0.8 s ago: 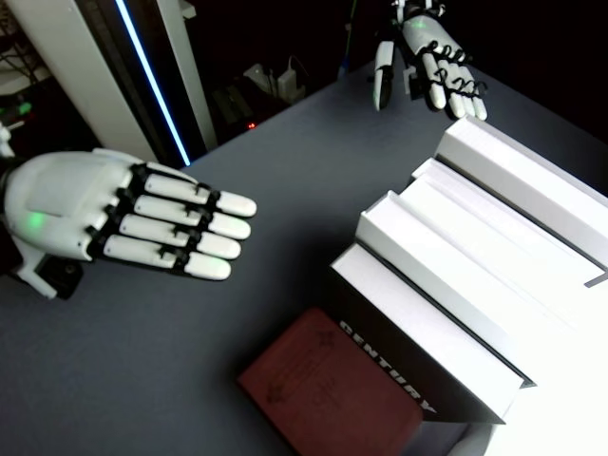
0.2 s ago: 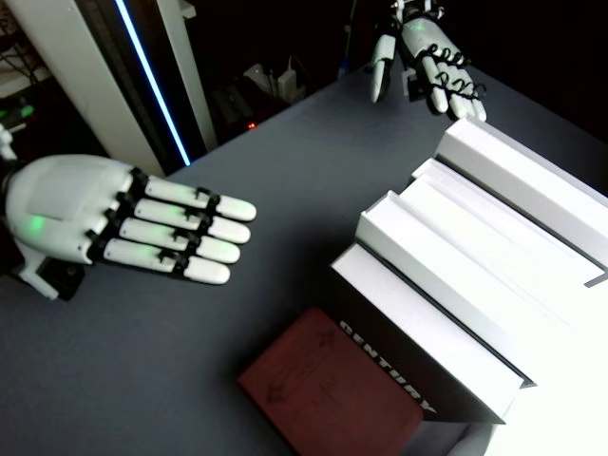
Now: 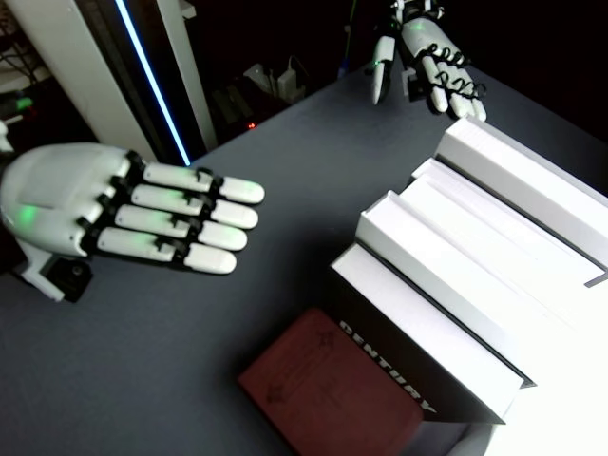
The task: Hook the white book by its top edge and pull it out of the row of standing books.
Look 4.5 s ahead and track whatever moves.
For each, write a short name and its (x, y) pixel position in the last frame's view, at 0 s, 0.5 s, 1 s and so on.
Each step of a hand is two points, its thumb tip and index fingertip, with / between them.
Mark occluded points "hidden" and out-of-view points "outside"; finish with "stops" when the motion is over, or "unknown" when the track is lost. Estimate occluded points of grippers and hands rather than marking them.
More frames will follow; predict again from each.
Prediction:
white book with dark cover panel: (429, 300) (429, 300) (429, 300) (429, 300) (420, 290) (389, 262) (350, 230) (341, 240) (333, 250) (331, 255)
left robot hand: (201, 188)/(262, 194) (263, 186)/(359, 180) (301, 198)/(401, 204) (324, 203)/(427, 216) (305, 187)/(403, 195) (256, 161)/(344, 158) (211, 142)/(285, 139) (200, 144)/(261, 162) (189, 143)/(239, 180) (182, 138)/(229, 170)
right robot hand: (376, 103)/(443, 111) (379, 100)/(448, 111) (380, 100)/(451, 113) (380, 100)/(453, 114) (383, 101)/(455, 112) (386, 102)/(458, 109) (386, 100)/(459, 106) (388, 100)/(461, 105) stops

